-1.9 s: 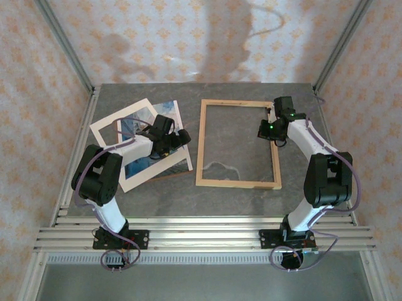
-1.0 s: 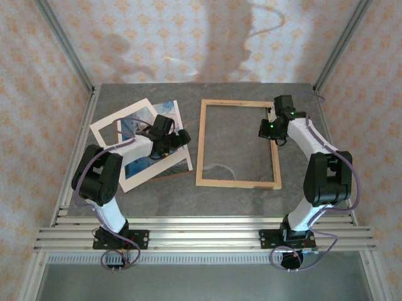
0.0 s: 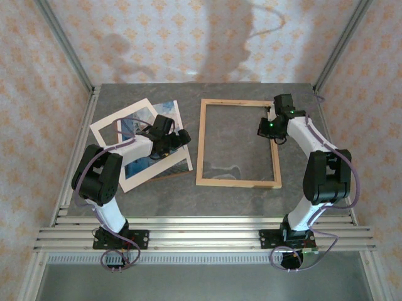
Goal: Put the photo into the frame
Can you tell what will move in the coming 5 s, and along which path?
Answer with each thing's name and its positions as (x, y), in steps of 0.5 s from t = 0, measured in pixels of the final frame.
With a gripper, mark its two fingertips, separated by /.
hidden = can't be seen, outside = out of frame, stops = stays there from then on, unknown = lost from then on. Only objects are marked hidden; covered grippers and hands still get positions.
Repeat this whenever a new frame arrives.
robot's left gripper: (170, 150)/(187, 140) (170, 150)/(187, 140) (170, 150)/(187, 140) (170, 148)/(187, 138) (156, 151)/(173, 140) (142, 173)/(159, 161) stops
robot's right gripper: (261, 133)/(261, 133) (260, 132)/(267, 134) (262, 134)/(275, 137) (261, 127)/(282, 133) (219, 131)/(235, 134) (185, 149)/(196, 149) (182, 151)/(190, 151) (181, 153)/(188, 153) (180, 151)/(188, 152) (177, 148)/(187, 148) (181, 144)/(184, 145)

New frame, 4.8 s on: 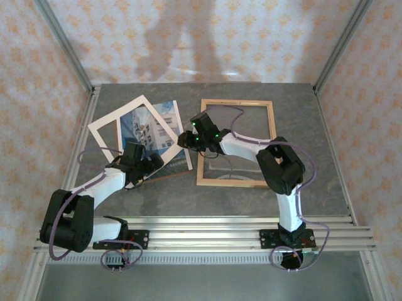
white mat board: (135, 139) (135, 139) (136, 140) (146, 141) (144, 144) (144, 144) (145, 143) (145, 143) (146, 143) (148, 143) (151, 141)
robot's left gripper: (142, 175)/(159, 163) (142, 175)/(159, 163) (142, 175)/(159, 163) (152, 175)/(169, 164) (150, 177)/(169, 167) (142, 183)/(161, 172) (142, 182)/(161, 171) (137, 182)/(155, 171) stops
robot's right gripper: (179, 143)/(185, 144) (183, 146)/(185, 146) (187, 147)/(187, 147) (198, 151)/(198, 151) (202, 151)/(207, 151) (184, 142)/(192, 142) (180, 144)/(191, 143) (178, 149)/(190, 147) (179, 154)/(189, 154) (181, 149)/(189, 150) (186, 150)/(186, 150)

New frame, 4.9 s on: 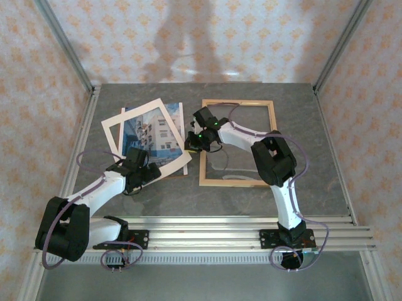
white mat board: (147, 142) (168, 138) (189, 134) (209, 131) (225, 135) (232, 135) (234, 134) (232, 132) (246, 126) (241, 131) (240, 137)
robot's left gripper: (136, 184)/(155, 173) (136, 175)/(155, 164) (142, 159)/(160, 146) (152, 159)/(170, 146) (159, 161)/(176, 149) (160, 160)/(177, 148) (160, 160)/(178, 149) stops
robot's right gripper: (186, 150)/(187, 150) (188, 152)/(188, 152) (213, 144)/(213, 144) (246, 144)/(246, 144) (263, 152)/(263, 152) (273, 153)/(273, 153) (276, 151)/(276, 151) (268, 147)/(268, 147) (277, 136)/(277, 136) (273, 143)/(273, 143) (273, 147)/(273, 147)

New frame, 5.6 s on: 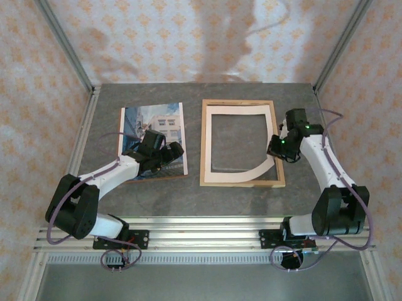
robot's left gripper: (162, 162)/(179, 151) (162, 163)/(179, 152) (162, 163)/(179, 152) (162, 165)/(179, 154) (162, 165)/(179, 154) (162, 165)/(179, 154) (142, 159)/(159, 147) (140, 168)/(157, 156) stops
robot's right gripper: (270, 153)/(272, 154) (274, 149)/(274, 149) (271, 148)/(271, 148) (268, 148)/(273, 151) (266, 151)/(284, 158) (263, 150)/(283, 159) (216, 146)/(231, 149) (180, 153)/(188, 154) stops

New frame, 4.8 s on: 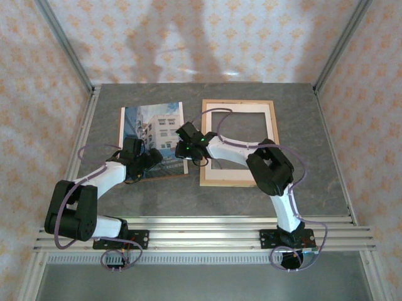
photo print of a building: (153, 141) (153, 141) (153, 140) (152, 140) (152, 140) (156, 138) (163, 135) (164, 135) (163, 135) (169, 128) (187, 94)
robot's left gripper: (142, 170)/(158, 158) (142, 170)/(158, 158) (142, 170)/(159, 158) (142, 170)/(159, 157) (142, 170)/(159, 157) (141, 170)/(159, 159) (162, 162)/(183, 166) (178, 157)/(194, 166) (186, 160)/(188, 162) (187, 160)/(187, 160) (195, 120)/(195, 121)
robot's right gripper: (179, 153)/(187, 154) (180, 153)/(189, 154) (179, 154)/(186, 155) (177, 151)/(184, 152) (179, 152)/(184, 153) (186, 150)/(186, 150) (194, 140)/(194, 140) (195, 141)/(195, 141) (195, 141)/(195, 141) (195, 125)/(213, 130) (231, 114)/(252, 121)

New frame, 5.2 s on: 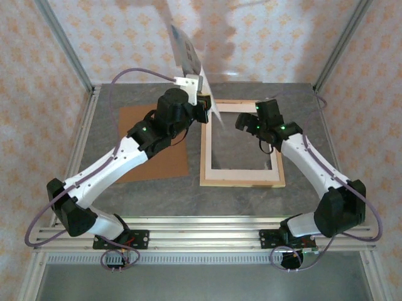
photo print of a building: (197, 74) (209, 120) (187, 135) (180, 138) (178, 140) (177, 140) (182, 141) (205, 139) (221, 141) (230, 139) (234, 138)
robot's left gripper: (208, 96)/(208, 96) (187, 136)/(187, 136) (170, 158)/(170, 158) (162, 166)/(162, 166) (162, 168)/(162, 168) (162, 168)/(162, 168) (154, 174)/(168, 159) (153, 167)/(168, 152) (161, 165)/(177, 151) stops
robot's right gripper: (242, 122)/(263, 130) (245, 132)/(265, 142) (224, 145)/(236, 153) (211, 148)/(219, 153) (207, 149)/(214, 154) (207, 150)/(209, 151) (213, 151)/(213, 151) (236, 148)/(236, 148) (256, 150)/(256, 150) (263, 144)/(263, 144) (268, 147)/(268, 147)

